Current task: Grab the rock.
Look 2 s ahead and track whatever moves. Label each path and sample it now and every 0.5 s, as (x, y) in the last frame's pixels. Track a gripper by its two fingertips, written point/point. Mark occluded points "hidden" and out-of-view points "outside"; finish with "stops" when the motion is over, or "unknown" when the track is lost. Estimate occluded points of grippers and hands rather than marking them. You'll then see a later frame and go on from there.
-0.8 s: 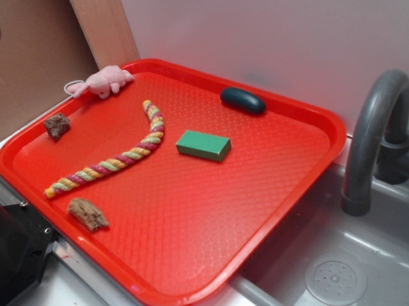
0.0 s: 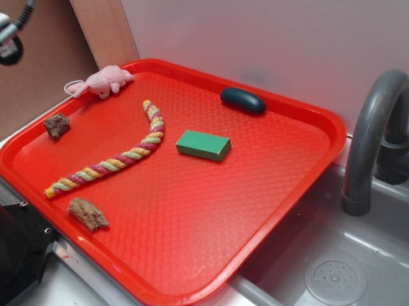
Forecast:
black robot gripper: (12, 63)/(0, 48) (42, 89)/(7, 75) (63, 117)/(22, 103) (73, 132)/(34, 117) (72, 138)/(39, 123)

